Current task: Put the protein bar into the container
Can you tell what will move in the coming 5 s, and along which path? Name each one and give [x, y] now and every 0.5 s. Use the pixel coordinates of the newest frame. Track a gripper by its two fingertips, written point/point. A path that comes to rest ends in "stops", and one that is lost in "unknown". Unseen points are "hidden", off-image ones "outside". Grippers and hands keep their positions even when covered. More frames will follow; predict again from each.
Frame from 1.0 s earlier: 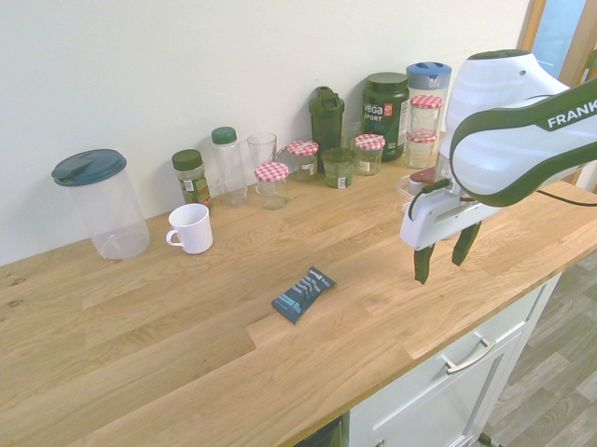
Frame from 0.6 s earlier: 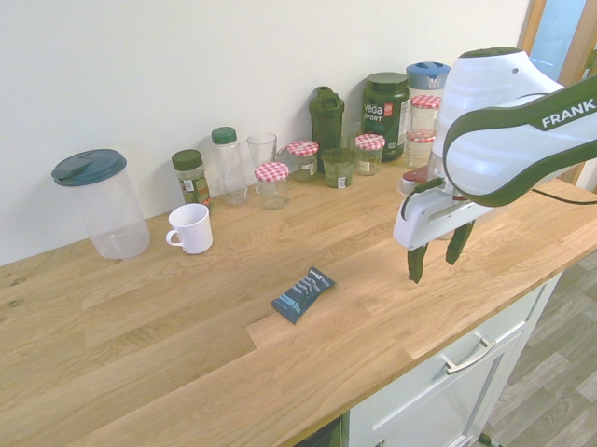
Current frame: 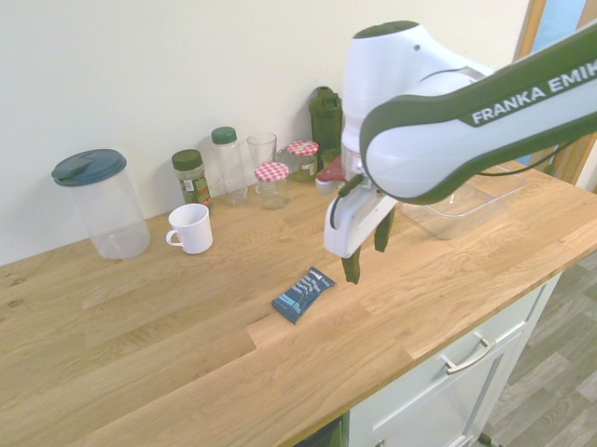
dark blue protein bar: [303, 294] [303, 294] [303, 294] [303, 294] [302, 293] [305, 295] [304, 296] [304, 296] [301, 287] [300, 284] [294, 238]
robot gripper: [353, 282]/[380, 250] [330, 269]/[339, 232] [313, 286]/[310, 249] [305, 287]/[294, 253] [306, 291]/[287, 263] [311, 295]/[291, 268] [317, 300]/[298, 274] [312, 300]/[298, 275] [308, 293]/[299, 278] [307, 291]/[299, 278] [301, 247]/[295, 232]

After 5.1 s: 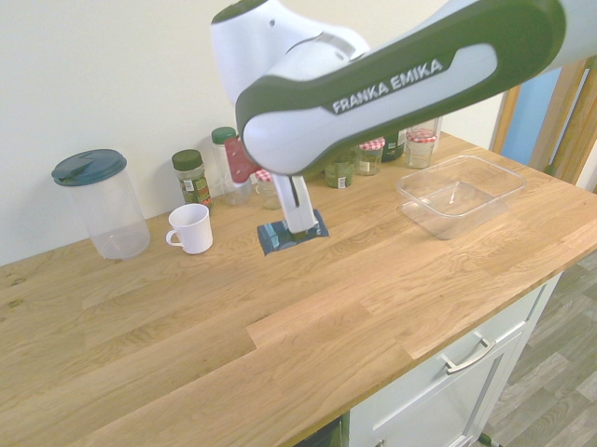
dark blue protein bar: [293, 232] [348, 205] [404, 178] [448, 159] [450, 170] [454, 174] [457, 178] [455, 184] [450, 192] [446, 200] [441, 208]
robot gripper: [300, 240]/[295, 225] [354, 213]/[350, 199] [408, 186]/[405, 173] [451, 166]/[450, 154] [454, 176]/[452, 164] [458, 180]/[456, 168] [462, 183]/[460, 172] [459, 190]/[457, 179] [458, 190]/[456, 177] [457, 187]/[456, 173] [456, 184]/[455, 168]

